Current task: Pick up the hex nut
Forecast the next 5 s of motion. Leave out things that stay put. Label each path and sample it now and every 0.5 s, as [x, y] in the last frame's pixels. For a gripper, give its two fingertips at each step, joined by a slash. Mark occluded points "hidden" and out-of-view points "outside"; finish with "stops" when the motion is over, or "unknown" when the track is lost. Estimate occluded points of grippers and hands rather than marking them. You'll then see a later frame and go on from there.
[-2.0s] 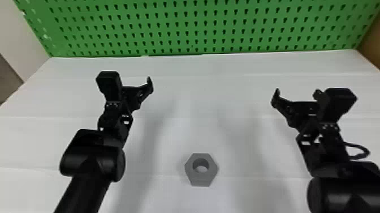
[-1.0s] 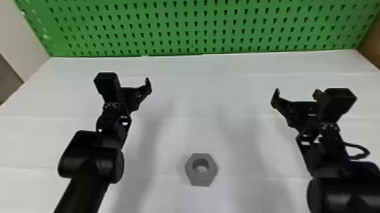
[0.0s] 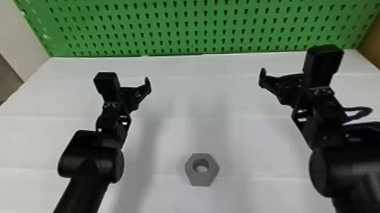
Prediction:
robot's left gripper: [118, 79]/[149, 79] [118, 78]/[148, 78] [118, 78]/[148, 78] [118, 76]/[148, 76] [118, 75]/[149, 75] [117, 74]/[148, 74] [117, 72]/[147, 73] stops
robot's right gripper: [264, 71]/[304, 66] [256, 74]/[293, 66] [248, 88]/[283, 78] [238, 104]/[272, 94] [226, 110]/[256, 100] [211, 122]/[239, 109] [205, 132]/[231, 118] [198, 146]/[222, 130] [199, 152]/[223, 136] [200, 162]/[222, 145] [200, 167]/[222, 150]

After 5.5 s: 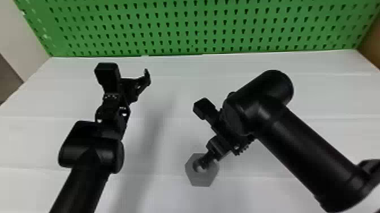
gray hex nut: [201, 170] [206, 166] [207, 159] [207, 151] [207, 143] [210, 129] [218, 109] [235, 94] [257, 86] [276, 83] [282, 84]
robot's right gripper: [201, 169]/[223, 152] [207, 167]/[217, 160] [210, 165]/[214, 162] [206, 162]/[210, 159] [208, 145]/[213, 143] [213, 131]/[217, 129] [221, 109]/[226, 108] [236, 91]/[241, 91] [259, 81]/[265, 81] [286, 81]/[292, 81] [291, 84]/[297, 85]

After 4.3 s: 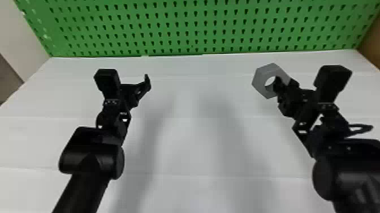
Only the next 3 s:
gray hex nut: [271, 81] [283, 85] [280, 83] [280, 83] [279, 84] stops
robot's right gripper: [278, 80]/[283, 80] [291, 85]/[297, 85] [288, 82]/[294, 82] [287, 83]/[294, 83] [287, 84]/[293, 84] stops

